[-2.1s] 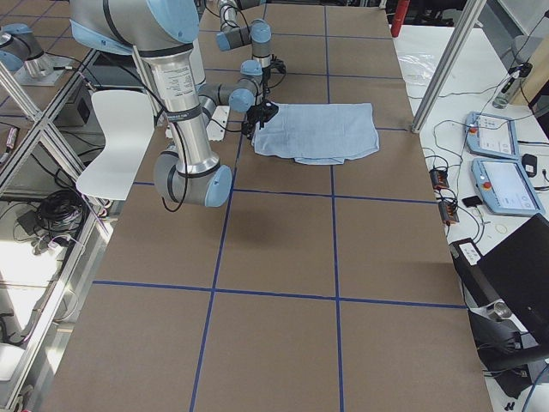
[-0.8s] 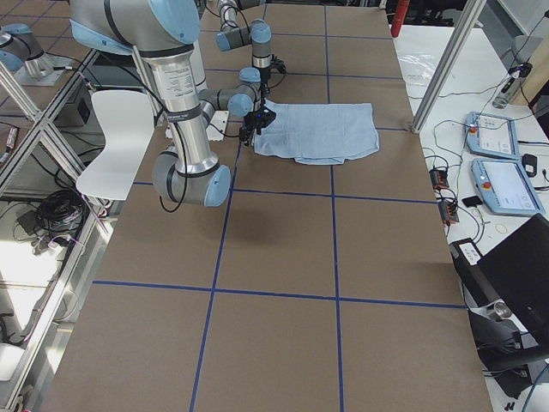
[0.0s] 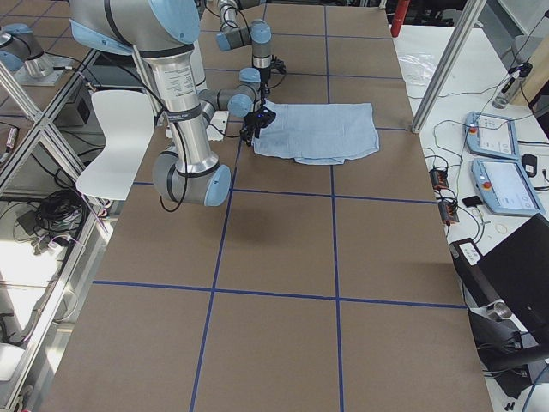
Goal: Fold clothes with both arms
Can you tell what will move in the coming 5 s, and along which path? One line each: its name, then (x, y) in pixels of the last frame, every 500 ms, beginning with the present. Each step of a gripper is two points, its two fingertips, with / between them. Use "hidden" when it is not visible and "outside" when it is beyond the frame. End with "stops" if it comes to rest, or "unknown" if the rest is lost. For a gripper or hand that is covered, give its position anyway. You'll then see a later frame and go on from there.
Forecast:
light blue shirt: (316, 132) (317, 132) (318, 131) (313, 129) (294, 125) (293, 127) (293, 128) (298, 126) stops
robot's left gripper: (263, 104)/(263, 104) (263, 104)/(263, 104) (264, 104)/(264, 104) (260, 93)/(260, 93) (238, 77)/(238, 77) (244, 71)/(244, 71) (282, 78)/(282, 78) (308, 85)/(308, 85) (320, 91)/(320, 91) (323, 95)/(323, 95) (325, 90)/(328, 94)
robot's right gripper: (256, 139)/(249, 146) (255, 139)/(253, 140) (256, 135)/(256, 135) (255, 122)/(255, 122) (234, 101)/(234, 101) (246, 101)/(246, 101) (279, 108)/(279, 108) (305, 116)/(305, 116) (319, 118)/(319, 118) (324, 122)/(324, 123) (328, 121)/(326, 131)

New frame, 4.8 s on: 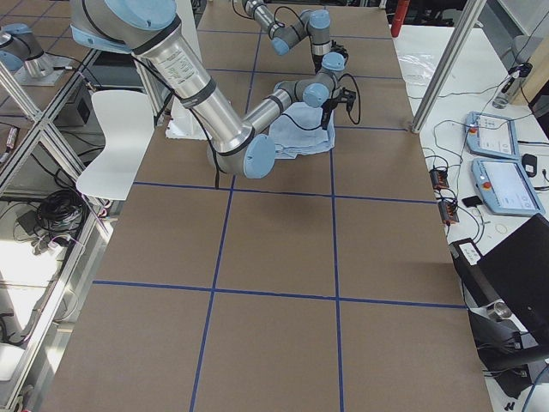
robot's left gripper: (325, 93)/(325, 94) (327, 78)/(333, 85) (326, 45)/(327, 54) (321, 8)/(318, 18) outside/(311, 1) outside/(309, 5) outside/(305, 4) outside stops
robot's right gripper: (326, 122)/(324, 129) (339, 123)/(338, 139) (355, 168)/(361, 187) (348, 227)/(359, 251) (327, 252)/(338, 279) (324, 249)/(332, 277) (310, 231)/(314, 259) (296, 250)/(298, 279) (295, 267)/(296, 297) (296, 261)/(296, 292) (292, 258)/(290, 289)

